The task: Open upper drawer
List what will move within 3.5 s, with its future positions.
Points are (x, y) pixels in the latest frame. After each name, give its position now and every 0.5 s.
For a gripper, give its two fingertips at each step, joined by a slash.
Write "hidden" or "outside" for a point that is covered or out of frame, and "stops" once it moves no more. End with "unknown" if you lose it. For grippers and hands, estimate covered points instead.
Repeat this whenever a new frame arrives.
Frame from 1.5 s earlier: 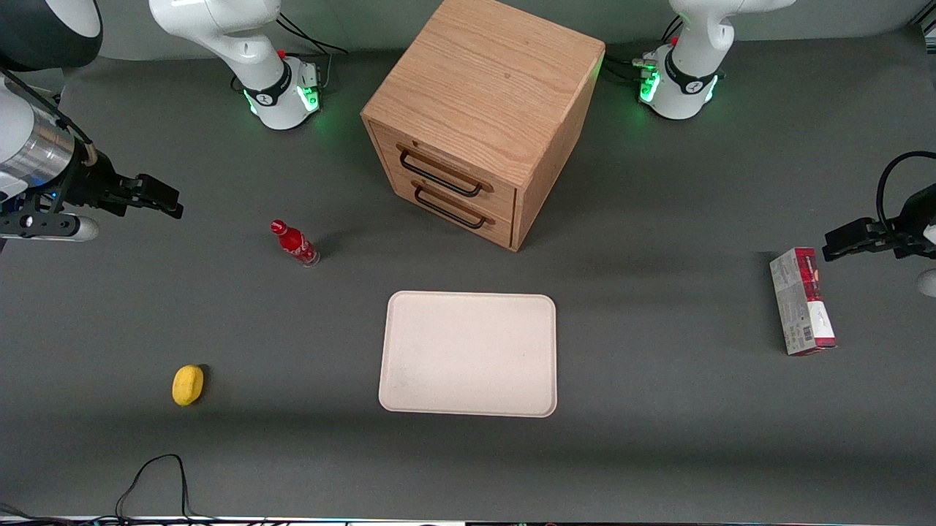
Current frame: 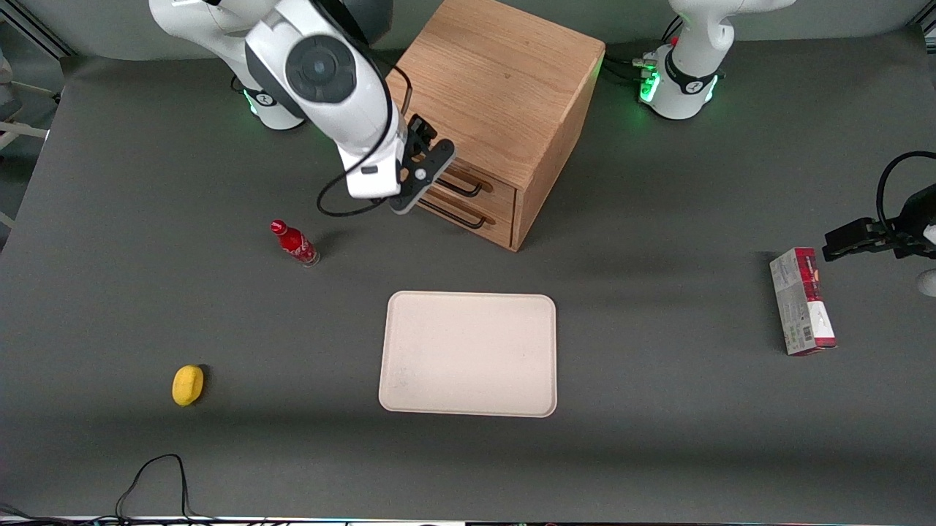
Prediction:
wooden upper drawer with black handle: (474, 114) (474, 114) (474, 114) (472, 117) (460, 140) (441, 171) (412, 222) (412, 222)
left gripper: (450, 149)/(430, 133) (451, 159)/(433, 145) (451, 169)/(435, 157) (450, 182)/(436, 172) (434, 205)/(424, 198) (412, 237)/(403, 231) (365, 283)/(353, 275) (306, 273)/(288, 260)

